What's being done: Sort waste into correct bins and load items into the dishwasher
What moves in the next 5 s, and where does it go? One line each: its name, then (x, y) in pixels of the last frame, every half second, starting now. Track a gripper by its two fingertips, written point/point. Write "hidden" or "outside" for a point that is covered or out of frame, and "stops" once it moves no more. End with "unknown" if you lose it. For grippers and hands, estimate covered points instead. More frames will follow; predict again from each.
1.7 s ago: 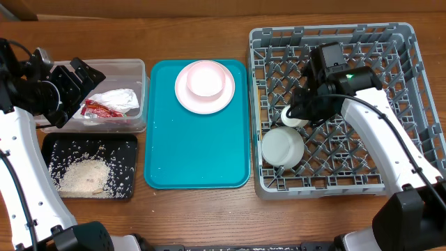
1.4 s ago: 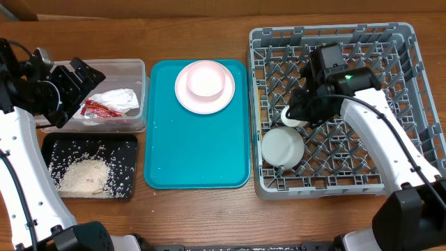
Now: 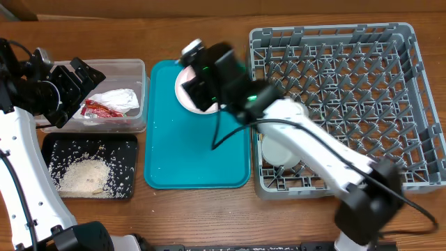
pink bowl: (206, 79) (206, 79) (206, 79) (227, 63) (262, 35) (254, 59) (264, 69) (271, 70) (271, 68) hidden hidden
robot's right gripper: (184, 88)/(198, 75) (188, 94)/(199, 81) (196, 94)/(201, 89) (197, 83)/(197, 83) (258, 30)/(258, 30) (253, 49)/(253, 49) (261, 55)/(261, 55) (279, 61)/(280, 65) (305, 70)/(307, 74) (257, 60)/(257, 60) (270, 73)/(270, 73)

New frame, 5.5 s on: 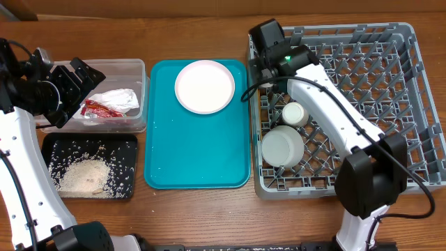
pink plate: (204, 87) (204, 87) (204, 87) (204, 87) (204, 87) (204, 87) (198, 100) (270, 54) (332, 67) (326, 70) (320, 73)
robot's right gripper: (261, 67)/(261, 67) (188, 92)/(194, 88) (182, 115)/(188, 107) (184, 114)/(190, 106) (188, 114)/(194, 106) (194, 115)/(196, 113) (180, 116)/(180, 116) (263, 48)/(263, 48) (329, 51)/(329, 51) (320, 58)/(320, 58) (318, 57)/(318, 57)

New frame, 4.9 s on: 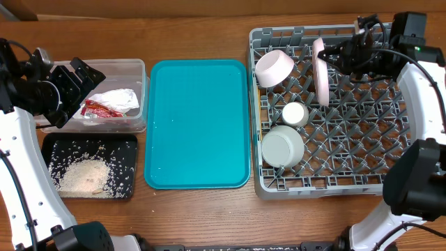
robot's right gripper: (319, 56)/(319, 56) (314, 58)/(318, 63) (352, 44)/(367, 51) (356, 51)/(390, 65) (356, 51)/(391, 65) (355, 55)/(404, 58) (347, 131)/(391, 120) (318, 139)/(353, 130) (310, 146)/(345, 139) (307, 149)/(344, 137) (316, 144)/(352, 139)

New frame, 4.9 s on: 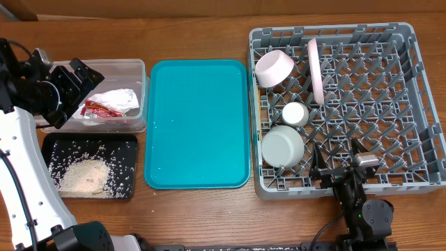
robot's left gripper: (79, 105)/(103, 77) (79, 105)/(103, 77) (83, 104)/(107, 76) (121, 102)/(159, 91) (123, 134)/(160, 133) (111, 138)/(147, 137) (119, 149)/(155, 146) stops

